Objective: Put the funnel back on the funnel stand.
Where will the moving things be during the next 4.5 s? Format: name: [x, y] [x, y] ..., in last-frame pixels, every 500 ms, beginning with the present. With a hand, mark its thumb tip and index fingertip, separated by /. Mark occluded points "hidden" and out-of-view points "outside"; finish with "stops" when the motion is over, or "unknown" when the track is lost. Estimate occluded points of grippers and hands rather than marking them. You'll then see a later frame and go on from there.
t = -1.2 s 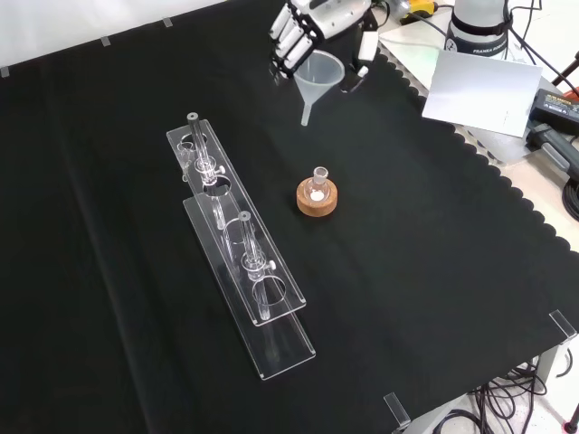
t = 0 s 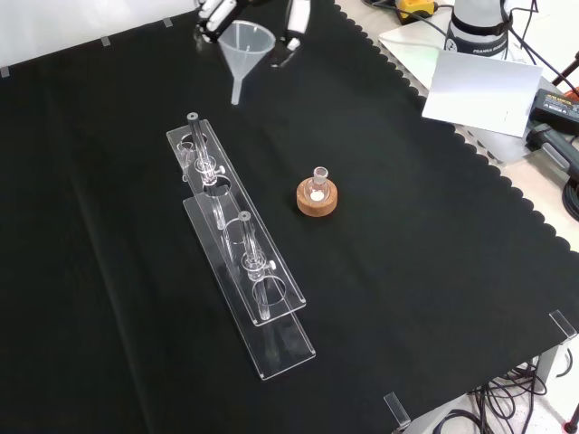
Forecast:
translucent plastic funnel: [245, 52] [225, 70] [205, 89] [196, 96] [193, 101] [194, 109] [194, 119] [192, 130] stops
white five-fingered robot hand: [275, 65]/[203, 49] [255, 82]/[183, 70] [236, 100]/[164, 91] [225, 107]/[155, 100] [222, 112]/[153, 107] [222, 120]/[154, 116] [225, 126]/[155, 123] [232, 122]/[154, 118] [248, 97]/[166, 87] [264, 71]/[178, 55]

